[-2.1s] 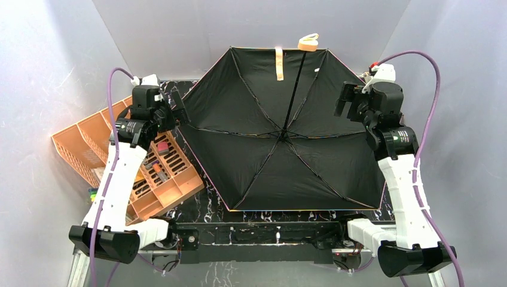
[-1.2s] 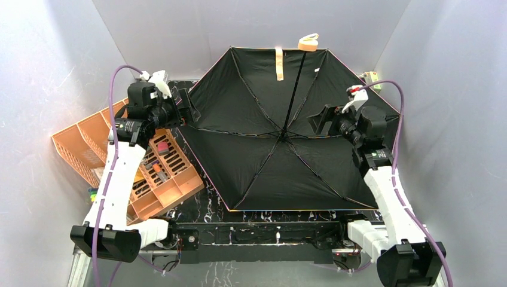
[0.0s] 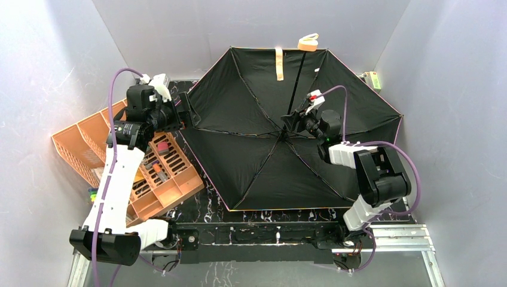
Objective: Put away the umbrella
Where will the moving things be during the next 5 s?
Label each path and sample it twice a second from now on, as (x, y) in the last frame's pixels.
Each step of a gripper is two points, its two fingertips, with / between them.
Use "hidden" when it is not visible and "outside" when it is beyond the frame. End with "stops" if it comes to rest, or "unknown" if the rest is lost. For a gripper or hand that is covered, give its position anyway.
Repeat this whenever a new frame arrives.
beige and black umbrella: (287, 129) (286, 127) (288, 126) (295, 110) (305, 77) (305, 65) (300, 67) (296, 73) (295, 76) (295, 78) (291, 77)
robot's left gripper: (177, 122)/(199, 118) (176, 122)/(198, 118) (177, 123)/(199, 117) (182, 115)/(203, 109) (198, 96)/(218, 94) (232, 89)/(251, 93) (252, 120)/(264, 123) (259, 125)/(259, 125) (258, 127)/(259, 127) (259, 130)/(260, 130) (265, 138)/(266, 138)
robot's right gripper: (282, 116)/(292, 112) (281, 116)/(284, 114) (281, 115)/(283, 114) (287, 96)/(289, 93) (289, 80)/(291, 77) (279, 59)/(279, 57) (273, 69)/(272, 67) (274, 82)/(274, 75) (278, 119)/(289, 100) (275, 104)/(287, 105) (276, 88)/(283, 95)

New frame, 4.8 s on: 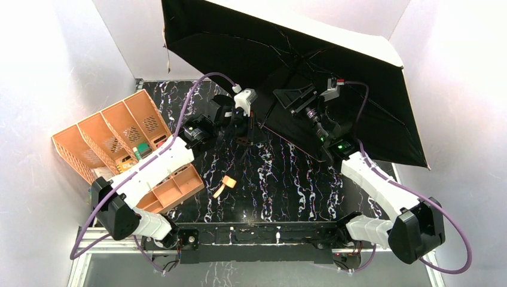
beige and black umbrella: (295, 78) (285, 77) (279, 76) (279, 75) (277, 73) (290, 60) (293, 58) (278, 63) (267, 63) (282, 59) (289, 59)
robot's left gripper: (265, 137)/(265, 138) (264, 135)/(265, 135) (266, 132)/(266, 132) (266, 133)/(266, 133) (265, 132)/(265, 132) (277, 118)/(277, 118) (271, 129)/(278, 130) (268, 130)/(278, 130) (268, 131)/(269, 131) (286, 124)/(287, 124) (281, 132)/(281, 132)
robot's right gripper: (276, 90)/(283, 96) (276, 86)/(279, 90) (270, 88)/(274, 91) (269, 83)/(275, 85) (264, 81)/(265, 82) (278, 65)/(280, 66) (280, 76)/(283, 77) (268, 78)/(270, 79) (256, 79)/(259, 80) (277, 71)/(281, 71) (271, 94)/(282, 93)

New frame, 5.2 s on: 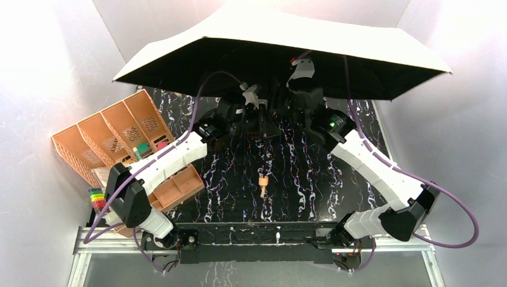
beige and black umbrella: (281, 59) (268, 66) (262, 72) (261, 74) (261, 72) (261, 71) (261, 78) (267, 88) (277, 84) (268, 103) (269, 105)
robot's left gripper: (279, 132)/(280, 132) (272, 136)/(273, 136) (267, 143)/(267, 143) (266, 144)/(266, 144) (266, 144)/(266, 144) (267, 143)/(267, 143) (266, 142)/(266, 142) (267, 148)/(267, 148) (266, 147)/(266, 147) (267, 141)/(267, 142) (259, 131)/(268, 133)
robot's right gripper: (270, 95)/(282, 95) (276, 95)/(293, 96) (263, 86)/(274, 88) (256, 78)/(265, 79) (251, 73)/(258, 74) (250, 64)/(255, 66) (249, 63)/(250, 63) (263, 71)/(265, 72) (266, 83)/(269, 84) (264, 109)/(267, 110) (262, 116)/(265, 118)

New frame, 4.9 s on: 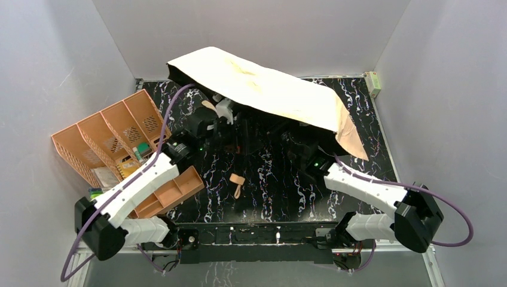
beige and black umbrella: (269, 105) (268, 99) (266, 94) (266, 94) (266, 94) (266, 94) (265, 92) (266, 96) (273, 91) (268, 97) (266, 105)
robot's left gripper: (245, 139)/(262, 144) (228, 167)/(245, 171) (228, 173)/(234, 175) (224, 170)/(236, 173) (230, 169)/(236, 171) (230, 167)/(235, 168) (243, 146)/(247, 148) (246, 137)/(250, 138) (248, 129)/(253, 130) (245, 129)/(249, 130) (242, 153)/(247, 155)
robot's right gripper: (262, 115)/(265, 117) (259, 109)/(261, 112) (259, 107)/(261, 109) (259, 106)/(262, 109) (258, 107)/(261, 109) (258, 107)/(260, 109) (255, 114)/(257, 116) (251, 120)/(254, 123) (255, 113)/(257, 115) (245, 120)/(247, 122) (245, 143)/(247, 146)

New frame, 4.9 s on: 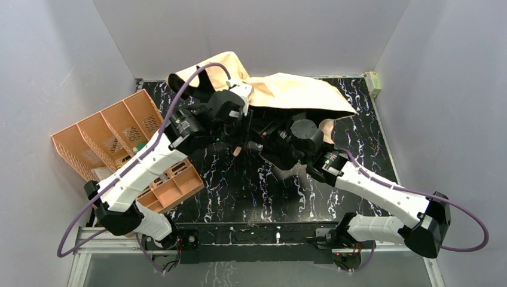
beige and black umbrella: (266, 101) (265, 136) (290, 144) (292, 141) (282, 149) (278, 149) (274, 150) (270, 149) (268, 148) stops
robot's left gripper: (243, 134)/(249, 136) (243, 164)/(248, 166) (252, 159)/(257, 161) (262, 161)/(266, 163) (257, 148)/(261, 149) (250, 148)/(255, 149) (251, 173)/(255, 174) (252, 177)/(257, 177) (252, 176)/(257, 177) (252, 177)/(257, 178) (257, 171)/(262, 172)
robot's right gripper: (244, 123)/(246, 126) (247, 154)/(249, 157) (264, 162)/(275, 172) (275, 177)/(287, 187) (281, 173)/(293, 187) (281, 178)/(294, 190) (281, 150)/(293, 151) (290, 123)/(303, 125) (284, 106)/(289, 106) (276, 123)/(278, 124) (274, 139)/(275, 139)

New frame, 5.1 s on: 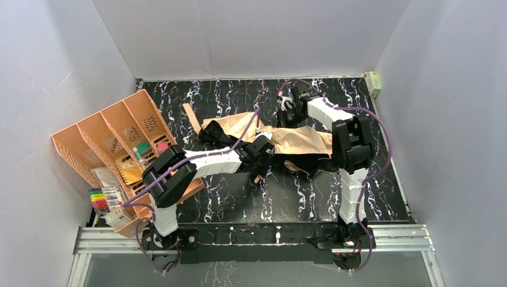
beige and black umbrella: (268, 144) (272, 154) (276, 161) (279, 166) (279, 166) (279, 166) (279, 167) (277, 169) (283, 172) (281, 164) (276, 166)
robot's left gripper: (259, 168)/(264, 169) (257, 173)/(261, 174) (255, 178)/(258, 181) (253, 153)/(269, 161) (239, 98)/(241, 99) (229, 117)/(229, 117) (226, 126)/(226, 126) (238, 147)/(238, 147) (268, 161)/(268, 161) (269, 155)/(269, 155) (253, 129)/(254, 129)
robot's right gripper: (274, 140)/(274, 140) (281, 137)/(283, 137) (285, 135)/(291, 134) (310, 131)/(327, 134) (337, 151)/(341, 154) (340, 176)/(341, 176) (324, 182)/(325, 183) (312, 184)/(312, 184) (290, 175)/(290, 175) (290, 158)/(291, 159) (300, 166)/(310, 171)

